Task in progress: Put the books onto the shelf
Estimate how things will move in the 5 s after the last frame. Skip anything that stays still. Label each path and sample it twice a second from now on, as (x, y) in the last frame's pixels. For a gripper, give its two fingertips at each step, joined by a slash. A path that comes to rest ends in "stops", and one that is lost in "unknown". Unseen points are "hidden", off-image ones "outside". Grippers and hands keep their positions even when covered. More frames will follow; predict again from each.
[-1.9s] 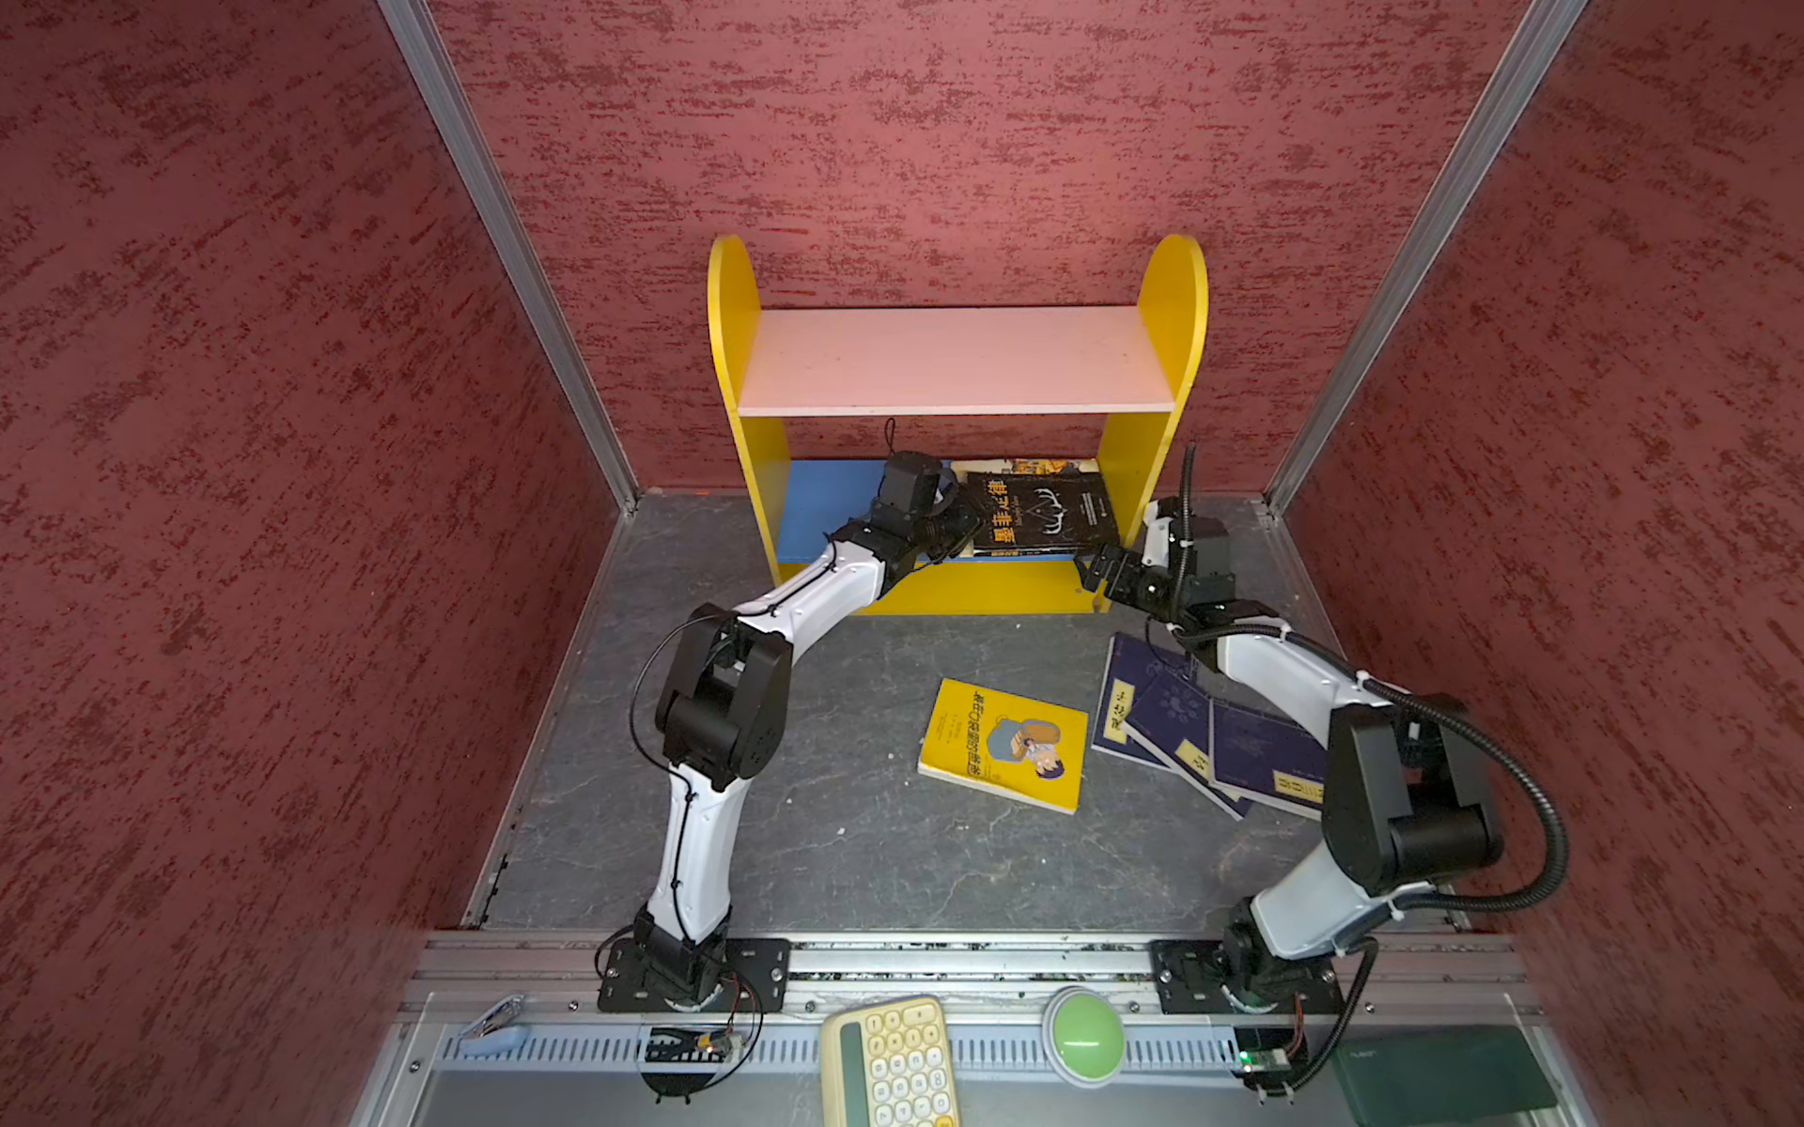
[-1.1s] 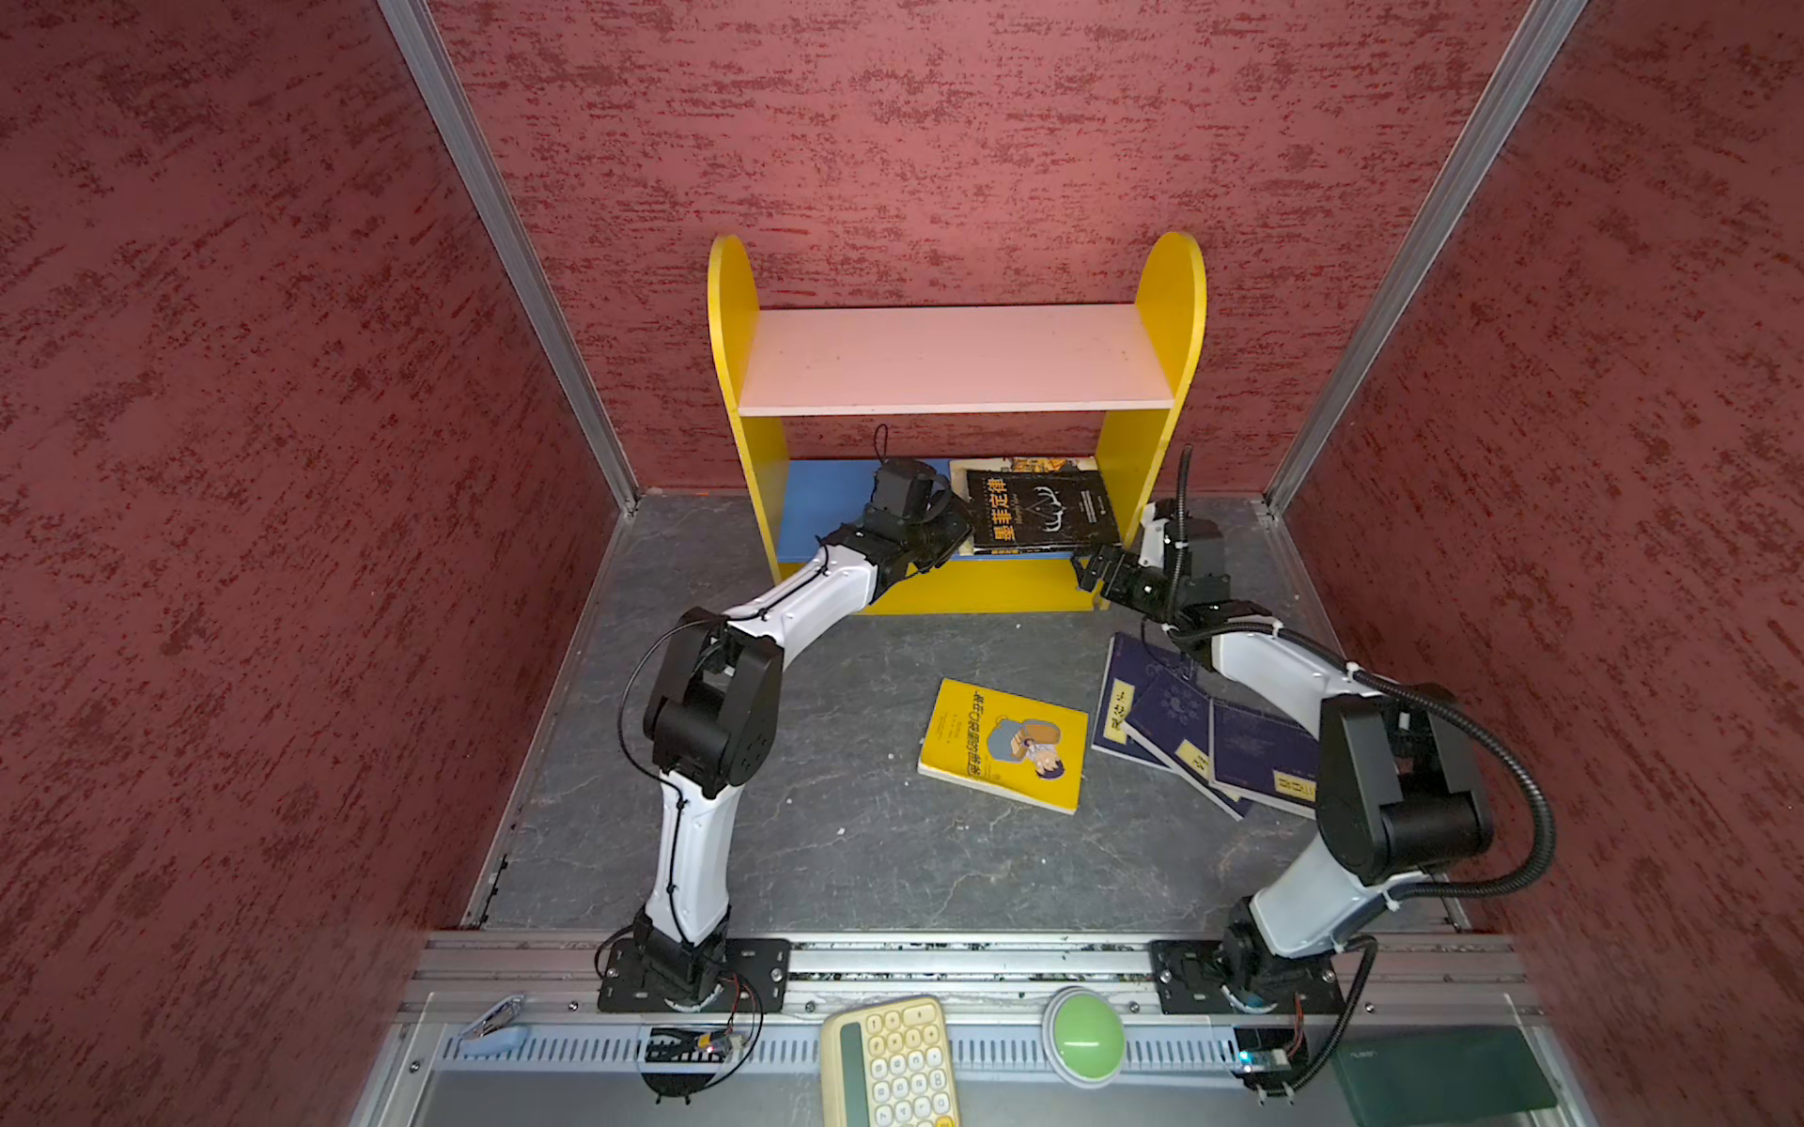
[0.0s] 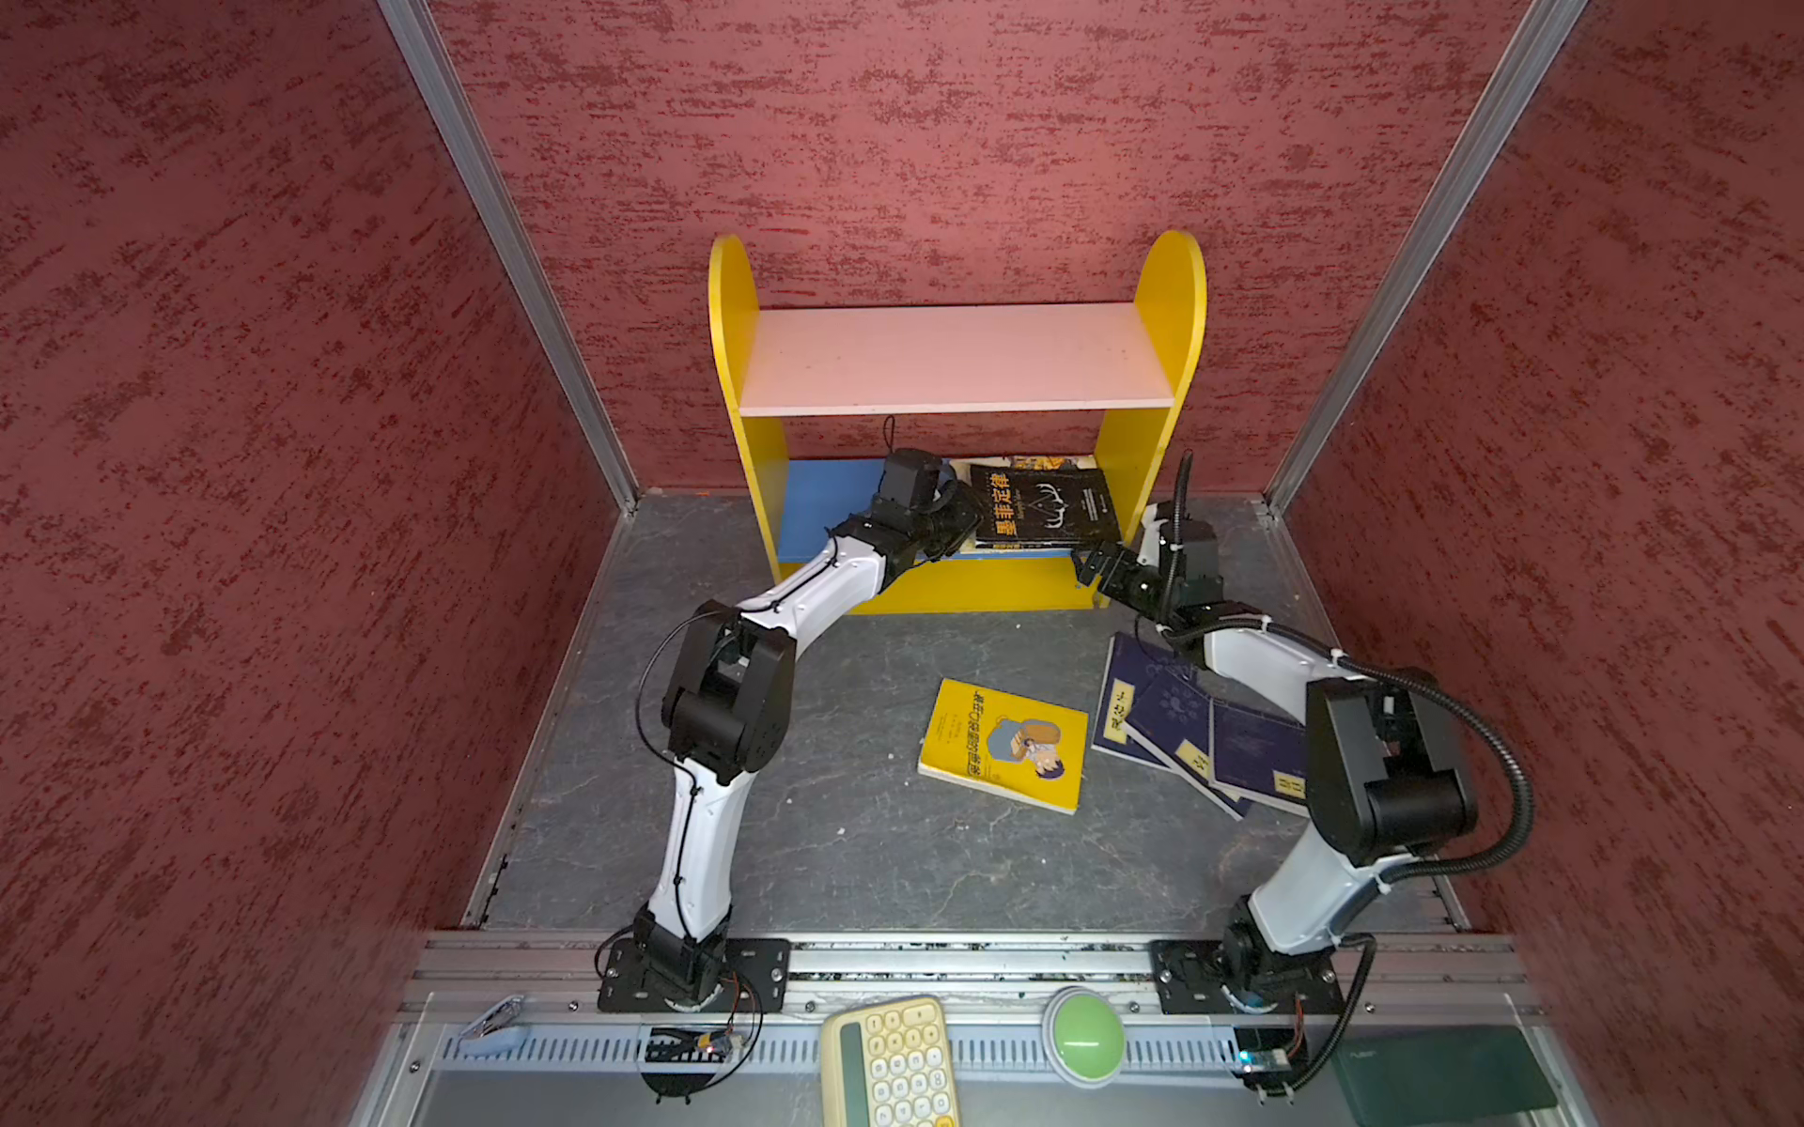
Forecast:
yellow book: (1004, 744) (1004, 744) (1004, 744) (1004, 744) (1004, 744) (1004, 744) (1004, 744) (1006, 744) (1001, 741) (956, 741) (922, 721)
robot's left gripper: (976, 521)/(994, 502) (974, 524)/(993, 505) (972, 524)/(993, 503) (946, 527)/(978, 502) (942, 619)/(986, 599) (936, 720)/(992, 709) (919, 781)/(983, 772) (930, 780)/(991, 768) (925, 751)/(980, 728) (908, 709)/(960, 683) (918, 681)/(965, 650)
robot's right gripper: (1076, 551)/(1122, 573) (1074, 543)/(1120, 566) (1075, 544)/(1121, 567) (1095, 564)/(1144, 587) (1098, 609)/(1148, 632) (1081, 653)/(1133, 671) (1033, 688)/(1084, 701) (1017, 695)/(1069, 703) (1007, 719)/(1056, 725) (952, 767)/(1004, 770) (861, 800)/(916, 792)

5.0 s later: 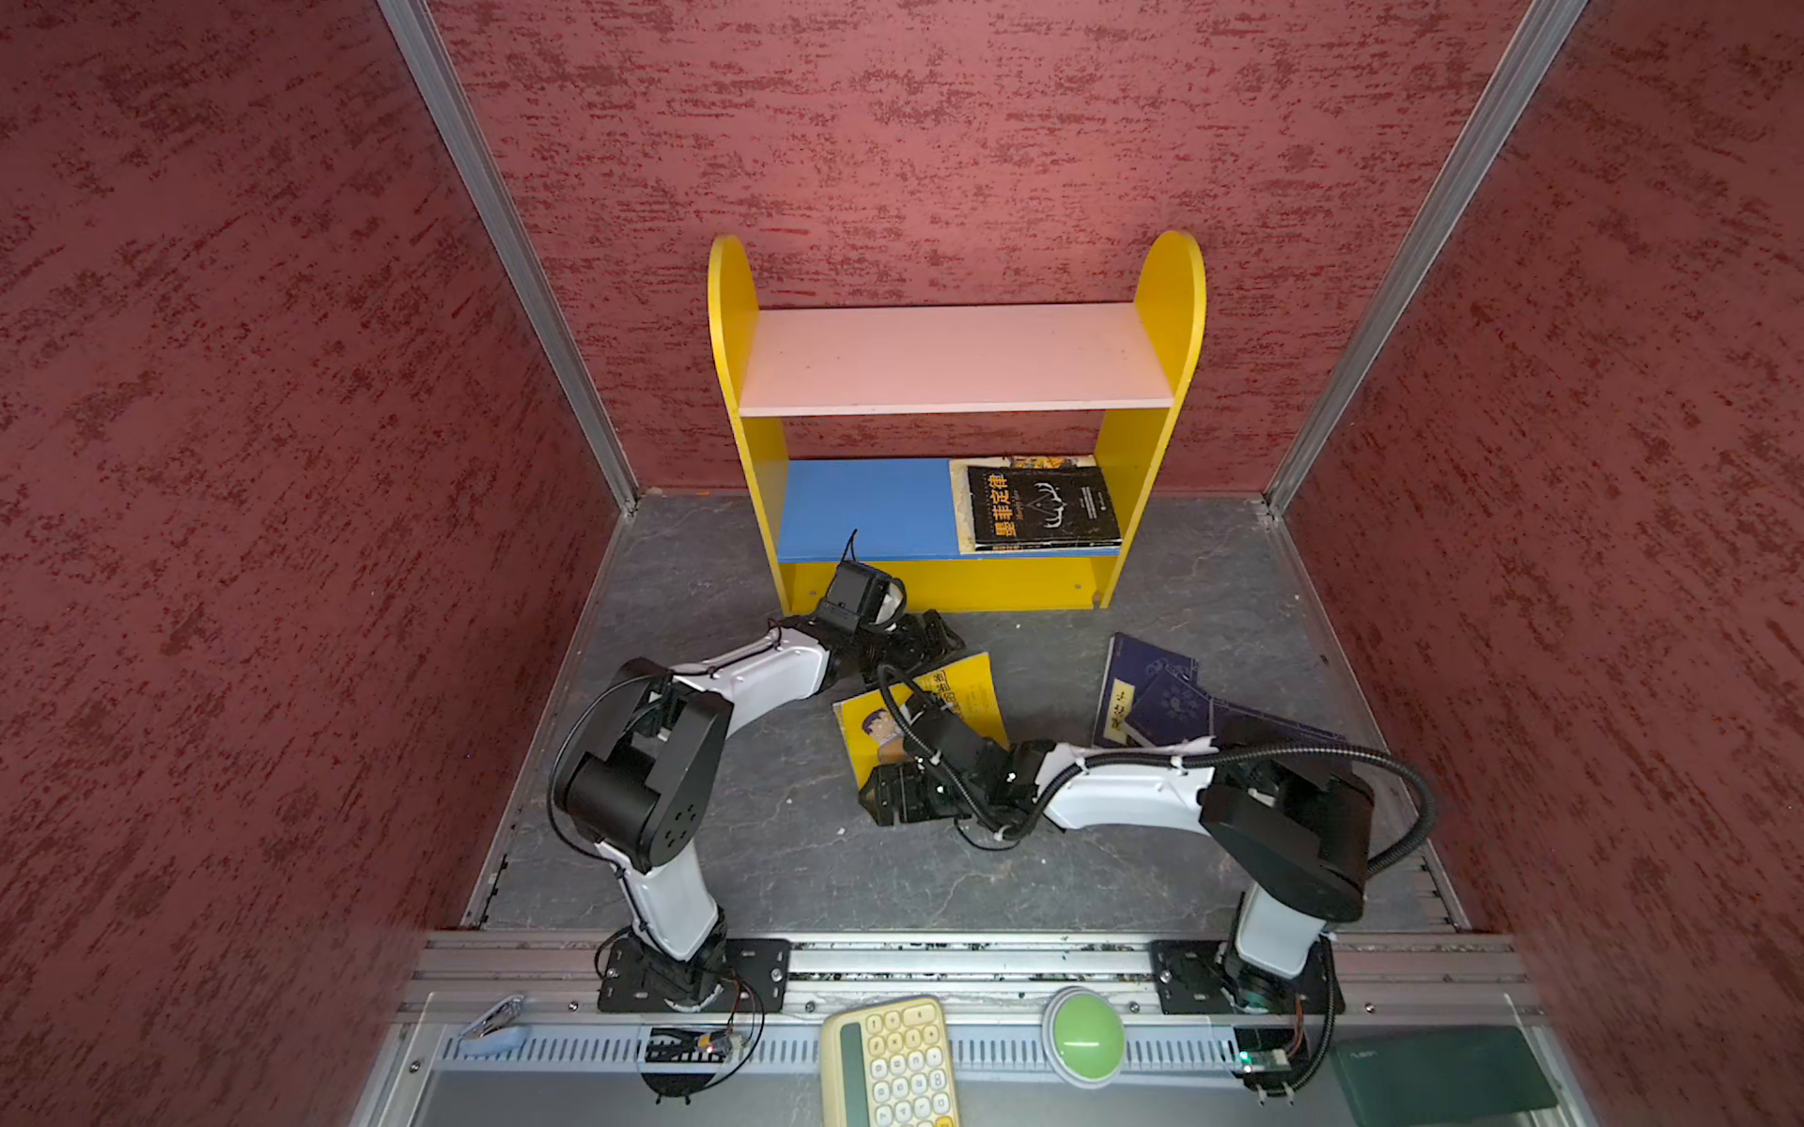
yellow book: (922, 721) (924, 740) (925, 747) (924, 747) (920, 747) (910, 747) (908, 747) (910, 738) (919, 730) (975, 727) (980, 733)
robot's left gripper: (918, 681)/(965, 650) (893, 665)/(937, 629) (818, 726)/(863, 686) (813, 785)/(853, 745) (852, 765)/(881, 744) (840, 752)/(867, 735) (818, 794)/(853, 772) (838, 783)/(852, 776) (854, 760)/(858, 758) (898, 724)/(900, 722) (907, 712)/(912, 709)
robot's right gripper: (861, 800)/(916, 792) (871, 785)/(933, 775) (979, 706)/(1041, 721) (967, 728)/(1019, 743) (948, 723)/(986, 734) (943, 723)/(982, 734) (940, 729)/(979, 738) (935, 723)/(976, 730) (934, 713)/(986, 722) (1037, 700)/(1090, 736) (1054, 728)/(1094, 775)

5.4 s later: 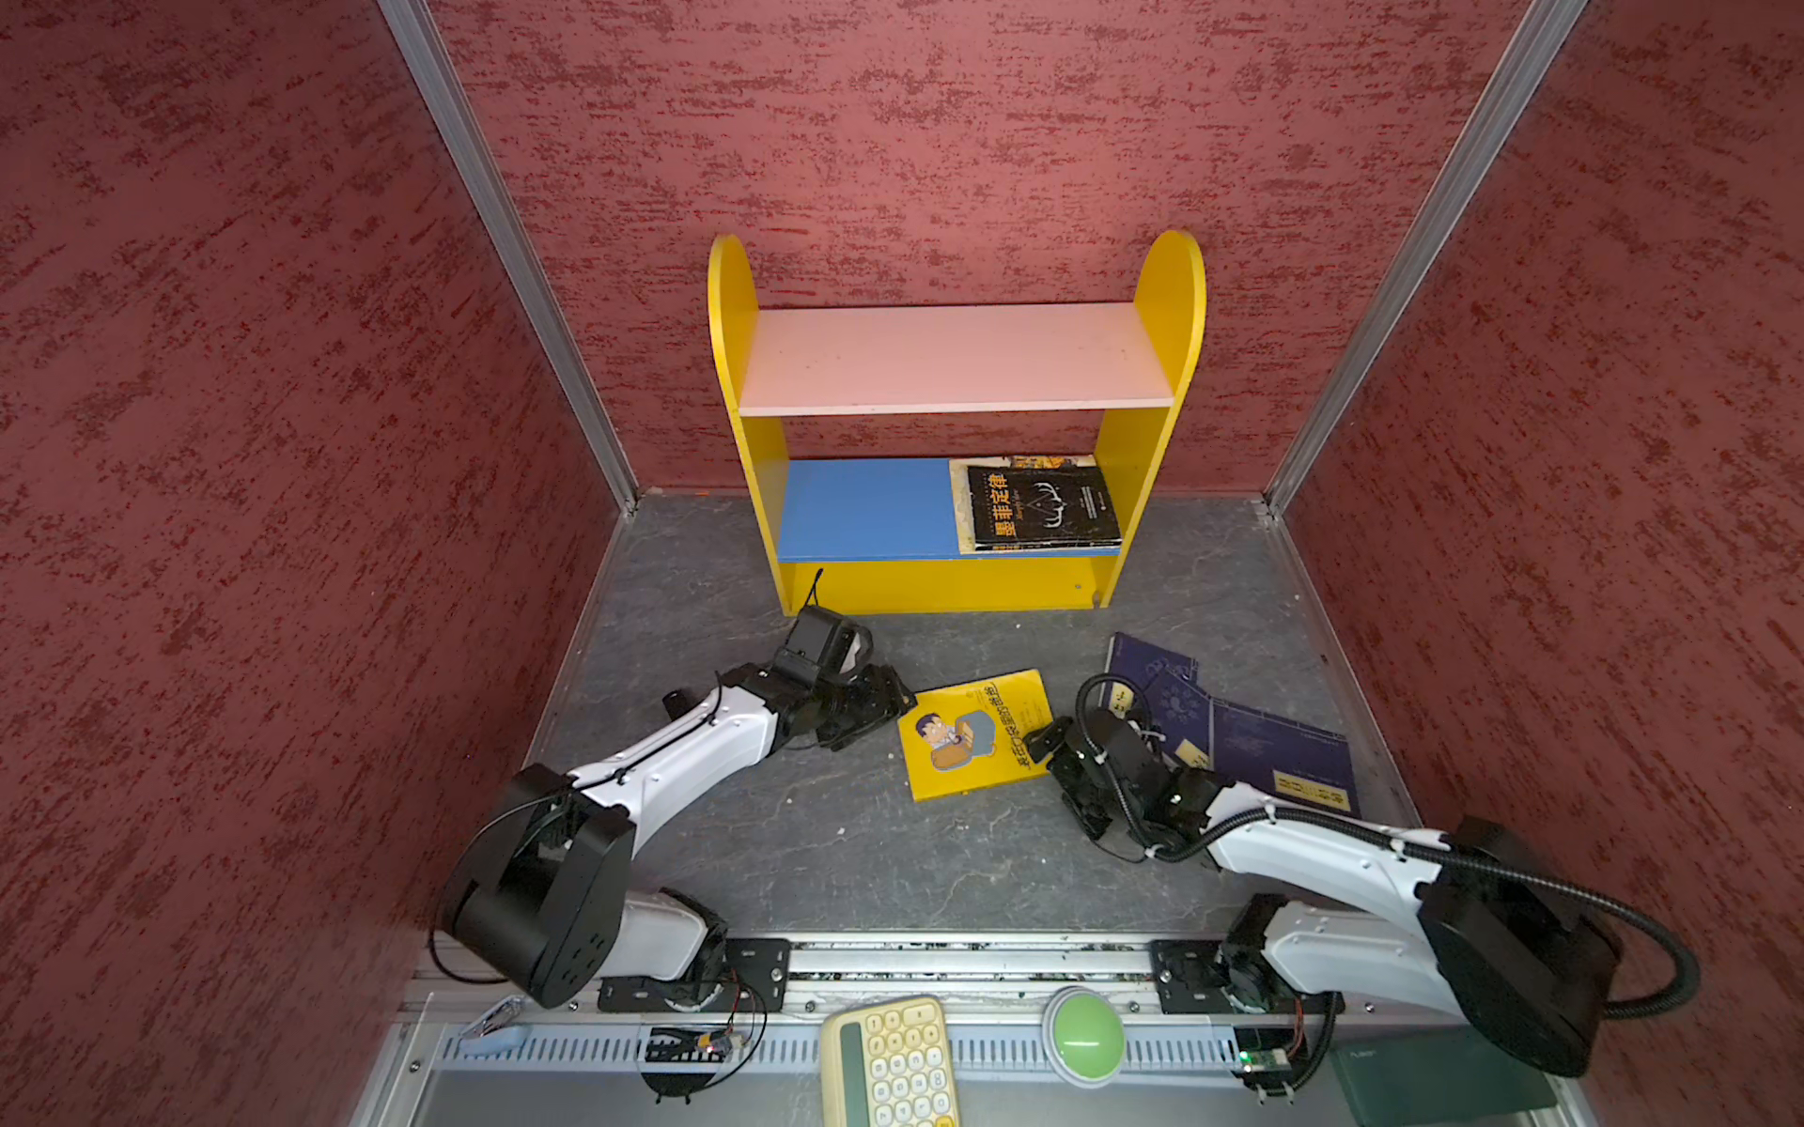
yellow book: (978, 733) (975, 733) (970, 707) (956, 690) (981, 684) (998, 682) (997, 679) (994, 657) (990, 634) (954, 628) (921, 649)
robot's left gripper: (875, 724)/(915, 702) (899, 684)/(946, 673) (918, 702)/(962, 693) (903, 684)/(943, 672) (926, 701)/(962, 686) (892, 718)/(924, 691) (888, 732)/(915, 684) (925, 713)/(940, 670) (937, 661)/(939, 656) (912, 645)/(914, 638) (864, 663)/(866, 656)
robot's right gripper: (1025, 742)/(1064, 794) (998, 726)/(1025, 781) (981, 706)/(1002, 753) (958, 698)/(971, 731) (940, 698)/(951, 725) (958, 704)/(969, 730) (956, 696)/(968, 723) (935, 669)/(945, 696) (939, 659)/(946, 685) (960, 652)/(968, 691) (1058, 654)/(1064, 695)

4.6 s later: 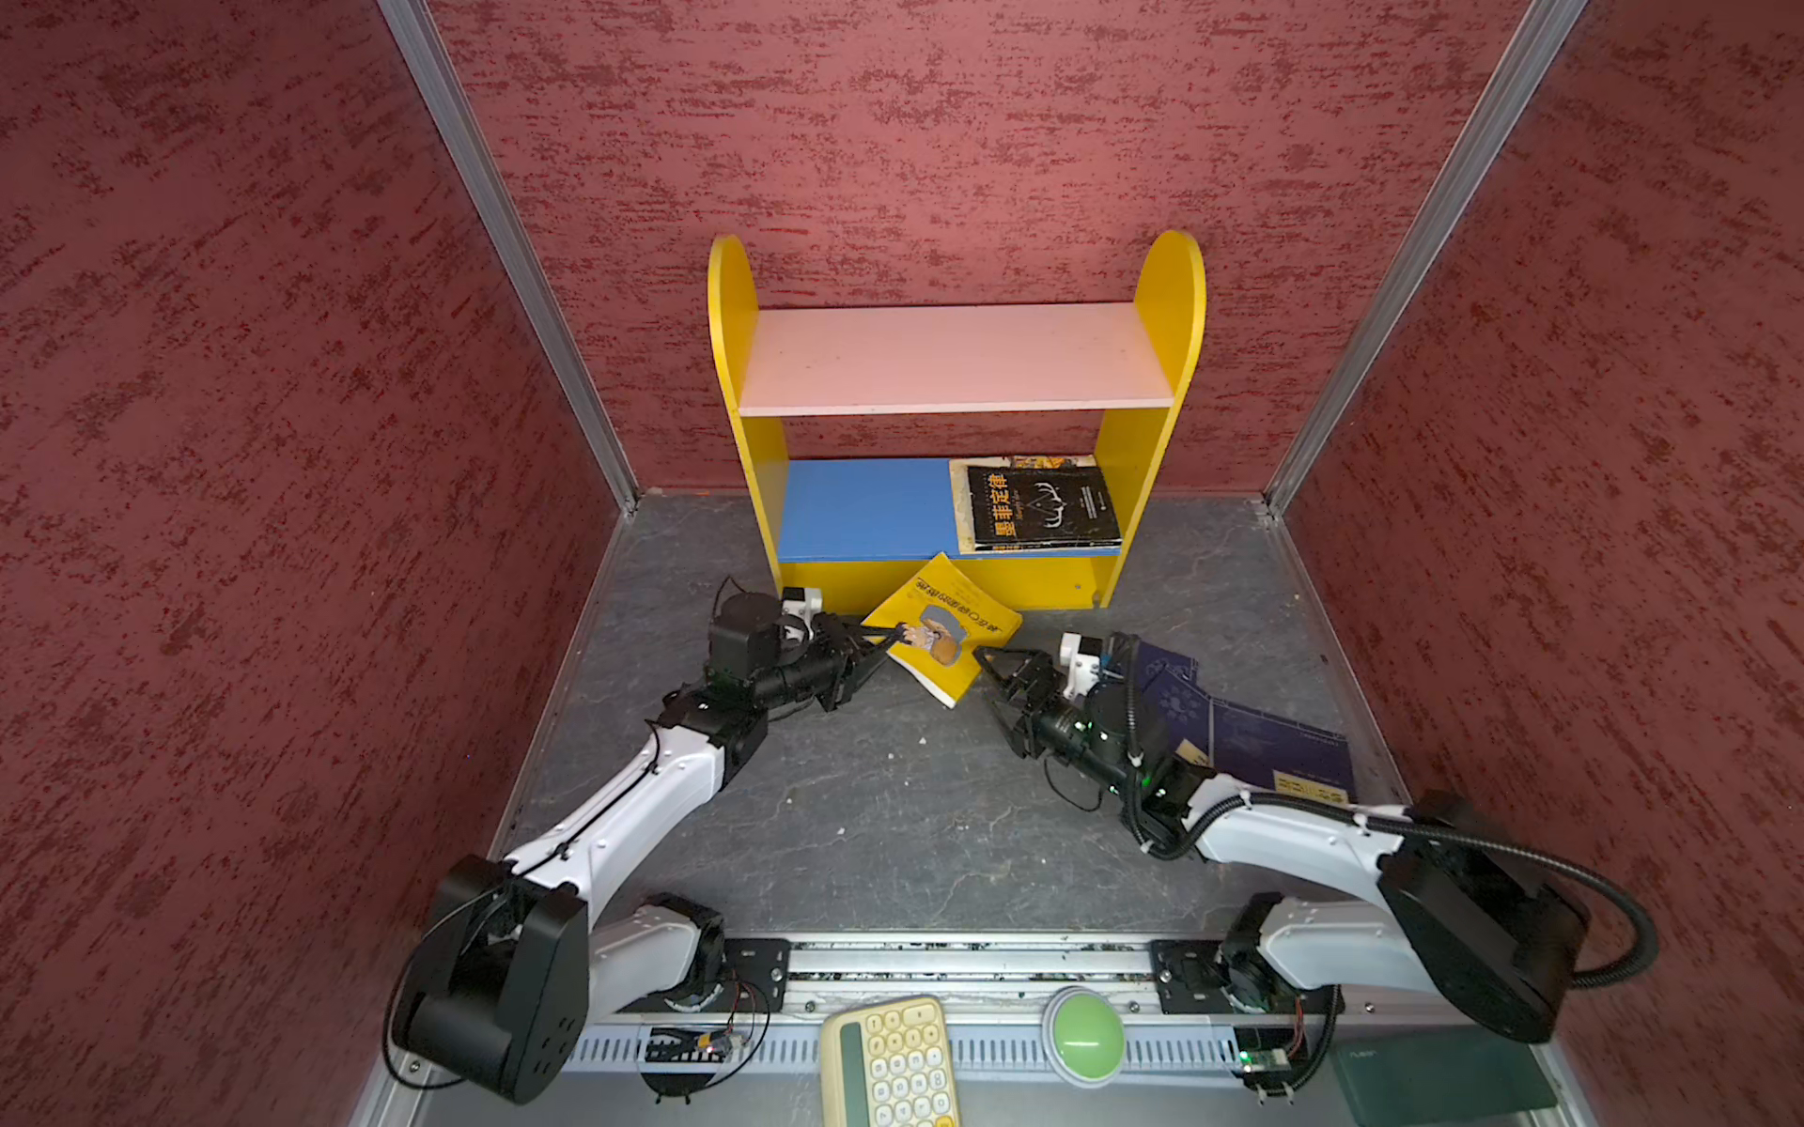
yellow book: (942, 628) (913, 656) (939, 656) (948, 659) (953, 648) (957, 634) (982, 592) (1018, 537) (1026, 530) (1028, 503) (1032, 493)
robot's left gripper: (895, 645)/(898, 638) (863, 665)/(865, 659) (875, 660)/(877, 654) (881, 664)/(883, 659) (887, 646)/(888, 641) (888, 638)/(889, 633) (868, 591)/(882, 552) (933, 618)/(958, 578) (978, 590)/(987, 569) (988, 532)/(990, 526) (988, 515)/(991, 509)
robot's right gripper: (979, 651)/(987, 693) (1074, 654)/(1082, 694) (1048, 655)/(1061, 688) (1024, 659)/(1027, 678) (1020, 657)/(1020, 668) (1019, 640)/(1018, 644) (1059, 587)/(1058, 591) (1095, 535)/(1092, 539) (1096, 535)/(1093, 540) (1102, 505)/(1097, 525) (1136, 510)/(1157, 549)

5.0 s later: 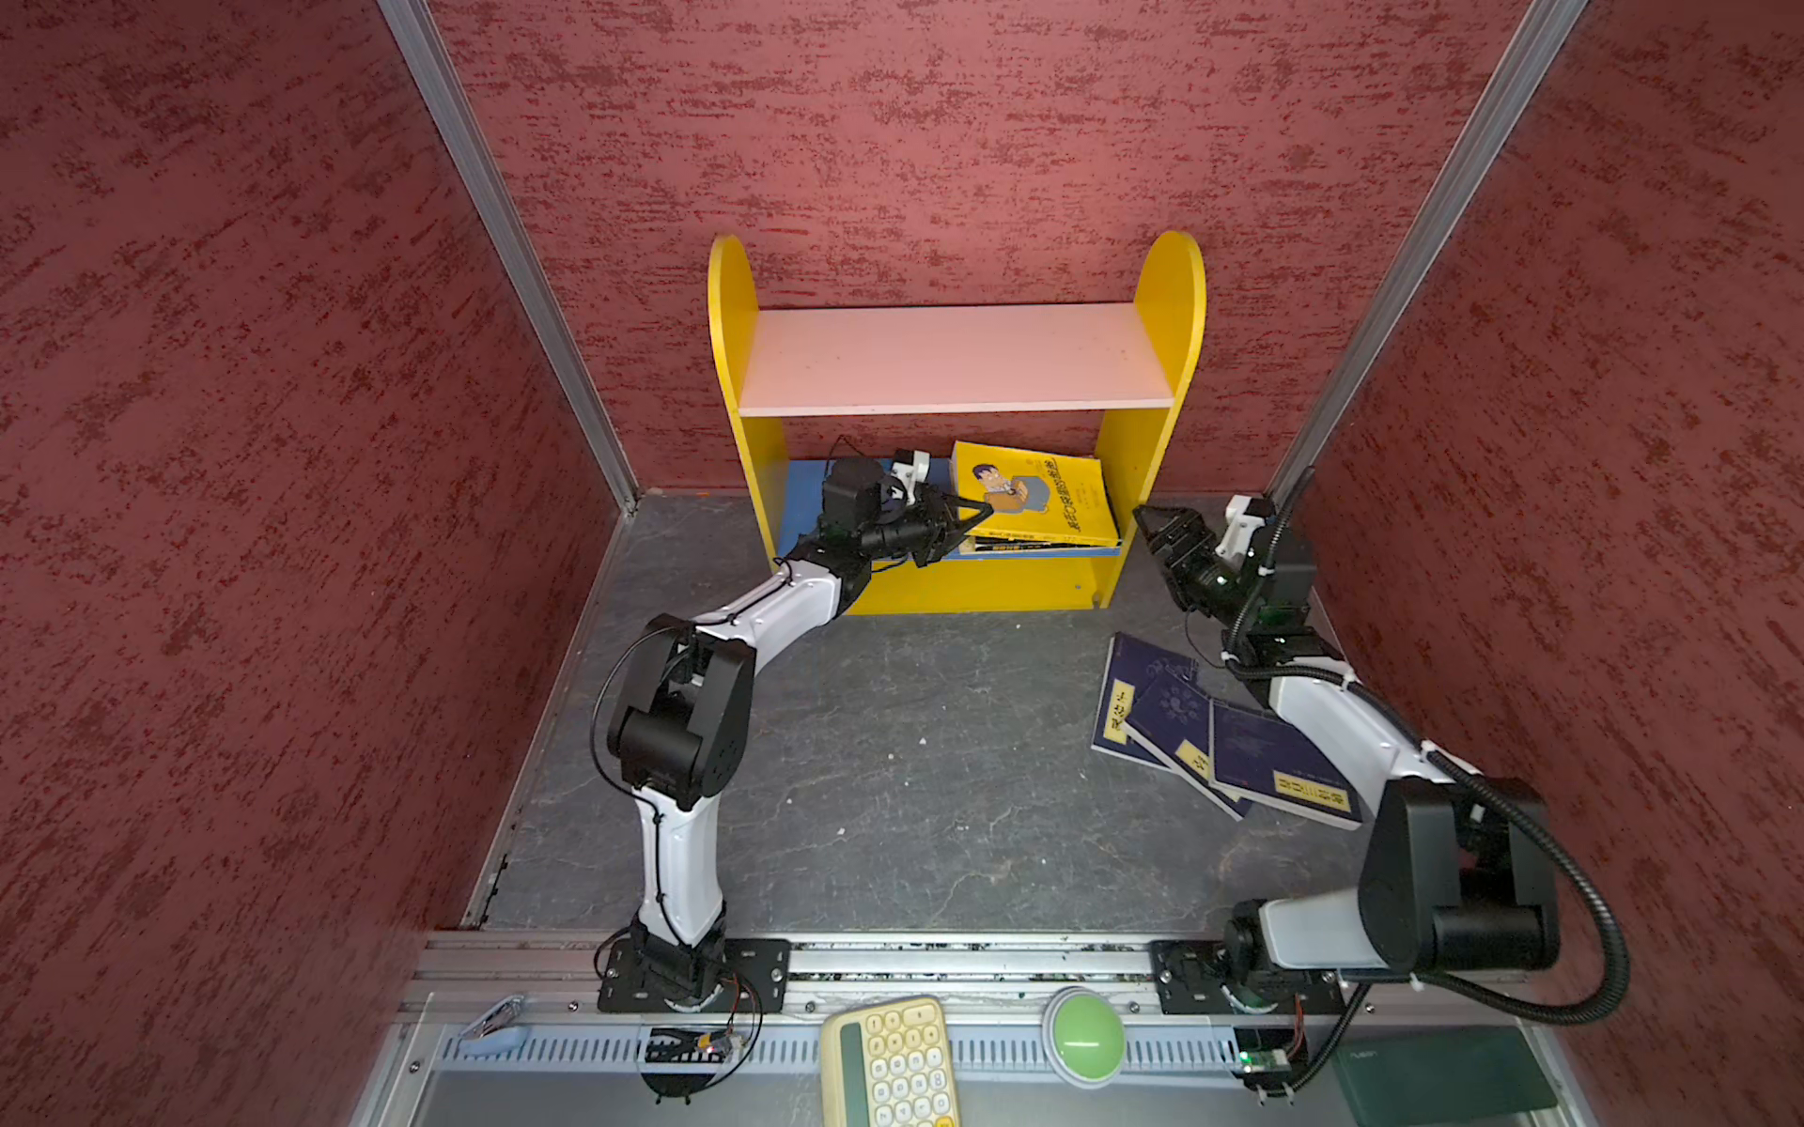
robot's left gripper: (988, 515)/(991, 510) (994, 509)/(996, 503) (1000, 505)/(1003, 500) (1005, 510)/(1008, 504) (1006, 511)/(1009, 505) (1006, 511)/(1009, 506) (1001, 520)/(1005, 512) (948, 513)/(967, 484) (967, 505)/(980, 485) (975, 506)/(987, 488) (961, 518)/(974, 498)
robot's right gripper: (1136, 510)/(1157, 549) (1128, 505)/(1167, 536) (1110, 495)/(1153, 518) (1094, 506)/(1139, 529) stops

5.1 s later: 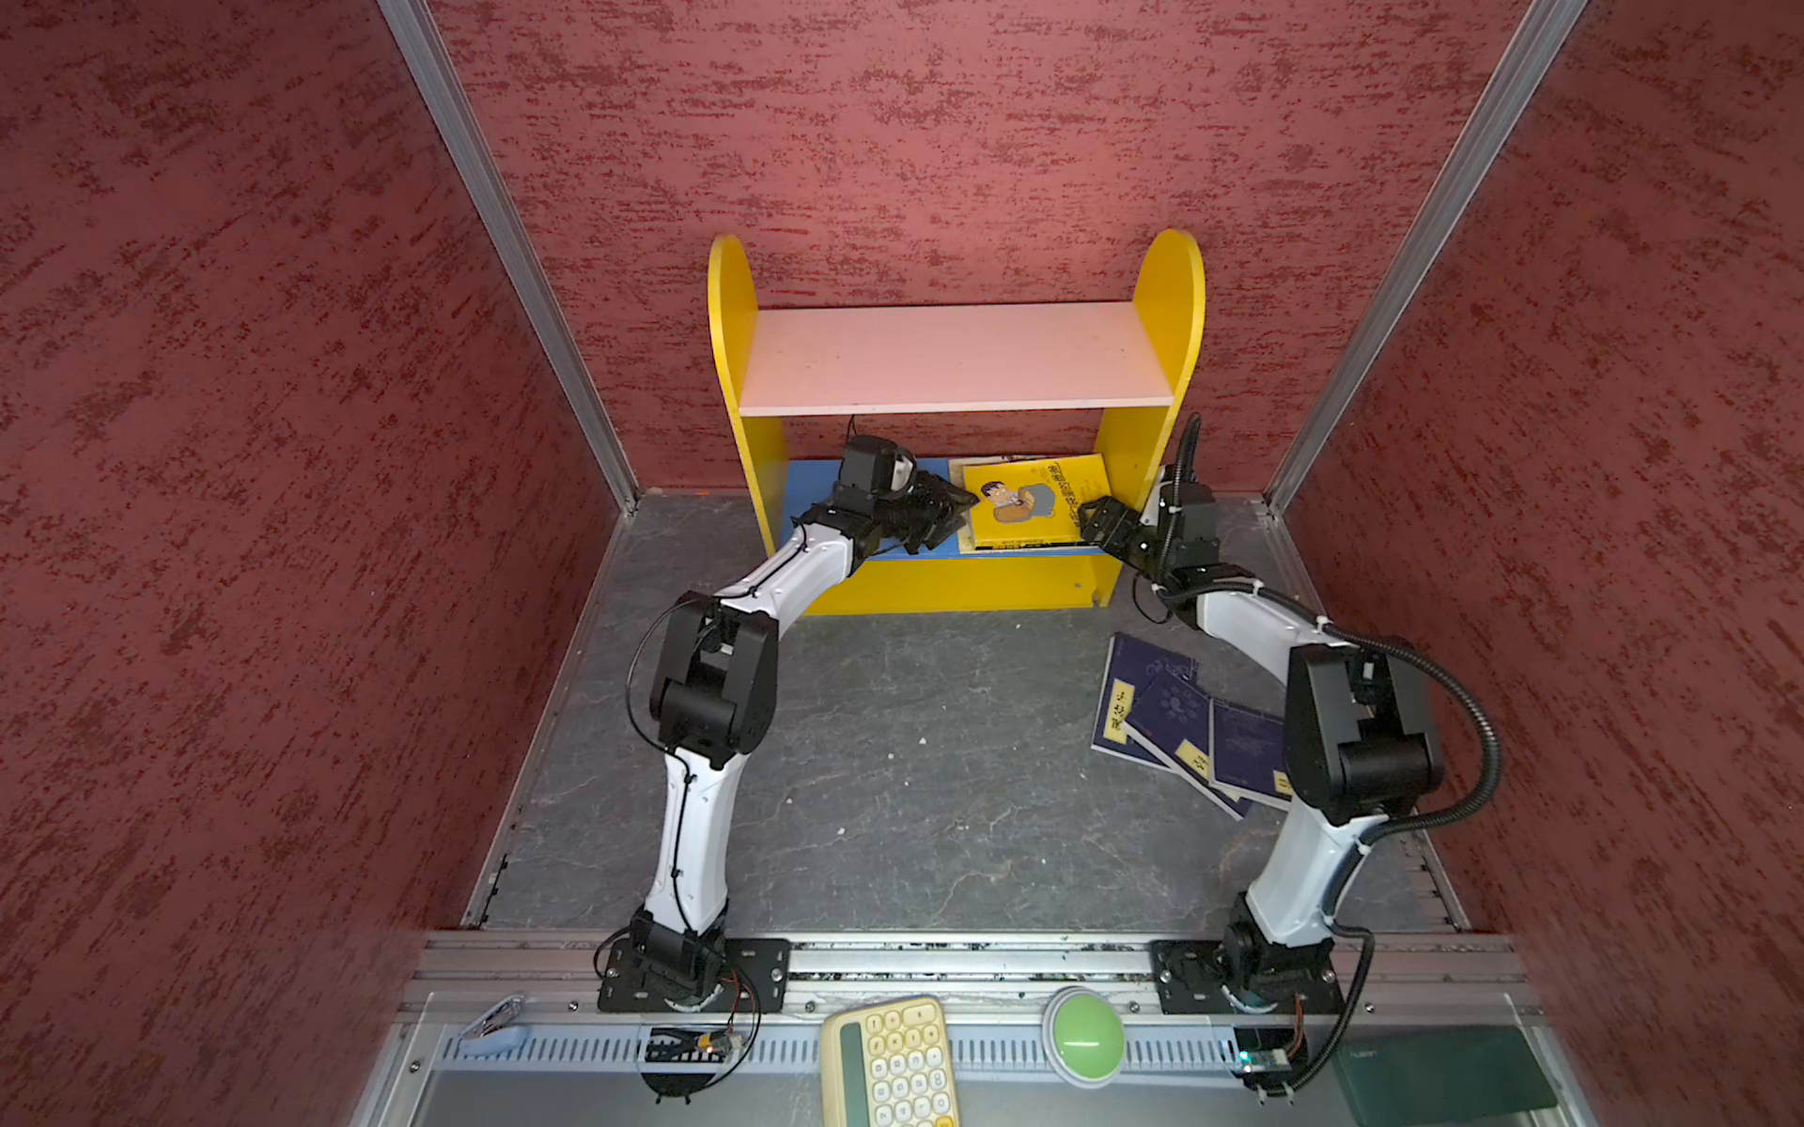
dark blue book: (1147, 704) (1147, 704) (1147, 704) (1147, 704) (1147, 704) (1147, 704) (1145, 705) (1136, 707) (1116, 741) stops
robot's left gripper: (966, 518)/(978, 499) (973, 513)/(982, 499) (960, 526)/(980, 496) (942, 530)/(969, 498) (989, 599)/(1031, 584) (1041, 635)/(1092, 640) (1056, 669)/(1109, 678) (1051, 698)/(1102, 701) (1036, 711)/(1069, 708) (1025, 724)/(1056, 722) (1012, 704)/(1051, 707)
robot's right gripper: (1086, 508)/(1132, 533) (1086, 508)/(1130, 533) (1085, 508)/(1131, 532) (1099, 516)/(1148, 539) (1146, 589)/(1193, 627) (1154, 603)/(1199, 645) (1152, 628)/(1200, 668) (1127, 621)/(1168, 656) (1065, 630)/(1100, 660) (1076, 623)/(1120, 654) (1139, 697)/(1188, 744)

